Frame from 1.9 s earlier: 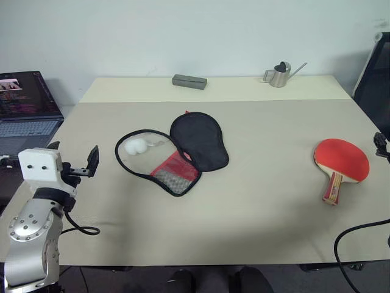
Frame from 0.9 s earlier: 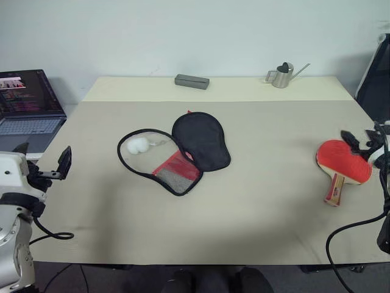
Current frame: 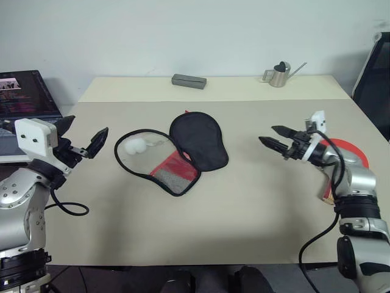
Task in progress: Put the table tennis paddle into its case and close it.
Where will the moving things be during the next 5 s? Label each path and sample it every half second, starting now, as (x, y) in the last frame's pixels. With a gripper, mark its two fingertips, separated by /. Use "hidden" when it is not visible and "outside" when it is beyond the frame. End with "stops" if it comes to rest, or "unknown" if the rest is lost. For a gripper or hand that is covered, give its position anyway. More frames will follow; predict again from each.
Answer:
red table tennis paddle: (341, 166) (341, 166) (338, 164) (335, 162) (333, 161) (330, 160) stops
red and black paddle case: (177, 153) (177, 153) (175, 153) (172, 153) (174, 151) (180, 147) (186, 142) (194, 140) (199, 142) (200, 145) (200, 145)
white plush zipper charm: (137, 146) (135, 146) (133, 146) (131, 147) (133, 146) (140, 142) (147, 139) (156, 136) (161, 135) stops
left gripper: (75, 116)/(108, 128) (112, 138)/(131, 152) (114, 137)/(132, 152) (115, 134)/(133, 151) (115, 132)/(133, 148) (117, 133)/(135, 149) (118, 134)/(136, 149) (126, 135)/(144, 151) (132, 136)/(148, 152) (136, 135)/(152, 153) (142, 134)/(158, 153)
right gripper: (258, 137)/(271, 127) (235, 140)/(246, 129) (216, 146)/(230, 135) (206, 148)/(219, 138) (207, 147)/(217, 137) (215, 144)/(221, 138) (223, 141)/(225, 138) (231, 139)/(233, 137) (235, 143)/(237, 142) (241, 148)/(247, 145) (253, 146)/(268, 142)

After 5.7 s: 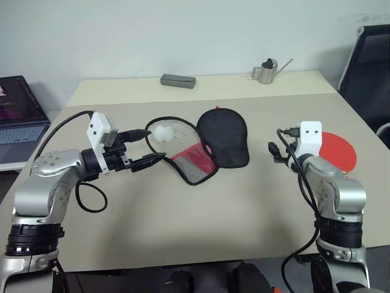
red table tennis paddle: (328, 158) (329, 159) (330, 159) (330, 159) (328, 158) (320, 153) (299, 139) (278, 126) (246, 122) (225, 123) (224, 129)
left gripper: (151, 132)/(166, 154) (161, 131)/(173, 154) (167, 132)/(177, 155) (173, 133)/(179, 159) (178, 130)/(179, 159) (174, 131)/(177, 160) (162, 132)/(168, 160) (150, 133)/(158, 159) (140, 136)/(152, 160) (141, 135)/(154, 159) (143, 132)/(156, 157)
right gripper: (270, 143)/(299, 137) (293, 161)/(327, 160) (311, 173)/(346, 176) (310, 170)/(344, 173) (313, 170)/(337, 172) (311, 167)/(322, 168) (293, 155)/(303, 155) (275, 143)/(284, 143) (248, 139)/(256, 137) (226, 140)/(234, 138) (225, 145)/(233, 144)

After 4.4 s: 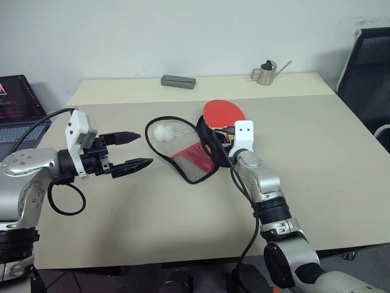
red table tennis paddle: (225, 121) (224, 128) (224, 130) stops
red and black paddle case: (201, 145) (201, 145) (201, 145) (201, 145) (201, 145) (201, 145) (201, 145) (207, 144) (217, 141) (227, 139) (227, 138)
left gripper: (141, 136)/(154, 160) (143, 133)/(155, 157) (144, 132)/(157, 156) (146, 131)/(159, 156) (132, 131)/(149, 150) (123, 136)/(141, 150) (138, 143)/(154, 157) (161, 139)/(176, 153) (186, 132)/(200, 148) (211, 126)/(225, 143) (200, 118)/(214, 135)
right gripper: (227, 139)/(235, 137) (225, 144)/(233, 143) (223, 144)/(239, 142) (219, 142)/(247, 137) (229, 137)/(251, 129) (238, 138)/(255, 125) (240, 144)/(257, 130) (242, 148)/(260, 135) (246, 153)/(265, 139) (250, 157)/(270, 144) (244, 149)/(264, 139)

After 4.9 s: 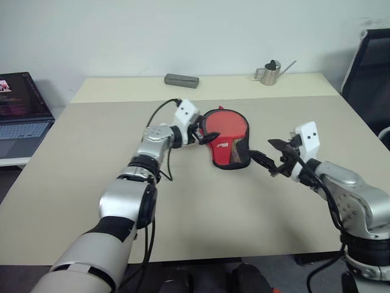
red table tennis paddle: (227, 131) (224, 131) (224, 131) (222, 131) (222, 131) (221, 131) (220, 131) stops
left gripper: (205, 117)/(220, 133) (176, 126)/(189, 143) (166, 119)/(182, 139) (169, 119)/(185, 138) (167, 120)/(183, 139) (161, 131)/(175, 151) (157, 142)/(170, 162) stops
right gripper: (247, 151)/(268, 140) (233, 139)/(252, 134) (232, 143)/(249, 140) (228, 142)/(244, 140) (232, 143)/(237, 144) (230, 144)/(233, 146) (229, 144)/(232, 146) (231, 143)/(236, 145) (233, 142)/(239, 145) (230, 144)/(239, 148) (229, 144)/(237, 148)

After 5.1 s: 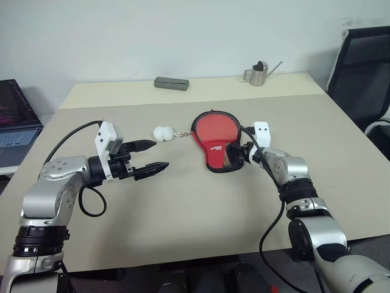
red table tennis paddle: (218, 134) (216, 134) (217, 136) (218, 144) (222, 154) (225, 164) (227, 175) (231, 182) (233, 190) (229, 190) (230, 190)
red and black paddle case: (219, 140) (217, 140) (219, 143) (221, 152) (224, 163) (228, 173) (229, 186) (235, 195) (238, 203) (233, 203) (232, 203)
white plush zipper charm: (163, 134) (161, 134) (162, 134) (164, 134) (171, 136) (179, 137) (183, 144) (191, 148) (191, 154) stops
left gripper: (157, 143)/(169, 164) (158, 144)/(170, 164) (155, 158)/(164, 180) (157, 167)/(163, 192) (161, 181)/(163, 210) (166, 197)/(163, 230) (168, 206)/(162, 242) (172, 210)/(165, 247) (172, 212)/(165, 249) (173, 210)/(166, 247) (174, 208)/(168, 244)
right gripper: (229, 144)/(236, 148) (224, 147)/(227, 149) (225, 149)/(228, 151) (228, 159)/(231, 160) (234, 170)/(237, 172) (240, 181)/(243, 184) (243, 197)/(245, 200) (250, 208)/(252, 210) (253, 214)/(256, 217) (245, 211)/(250, 214) (240, 206)/(253, 207)

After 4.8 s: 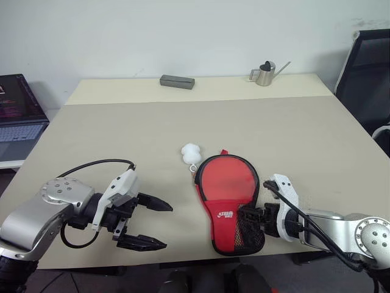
left gripper: (173, 209)/(167, 246) (175, 207)/(169, 242) (163, 171)/(171, 196) (148, 144)/(166, 161) (157, 139)/(175, 155) (168, 137)/(184, 152) (177, 141)/(192, 156) (186, 146)/(201, 162) (190, 150)/(199, 160) (191, 148)/(198, 156) (185, 151)/(192, 158)
right gripper: (239, 209)/(248, 213) (241, 201)/(260, 198) (235, 180)/(252, 165) (222, 179)/(235, 156) (216, 187)/(228, 167) (213, 187)/(223, 166) (212, 185)/(223, 164) (211, 182)/(223, 162) (211, 182)/(224, 163) (210, 183)/(224, 165) (203, 185)/(218, 168)

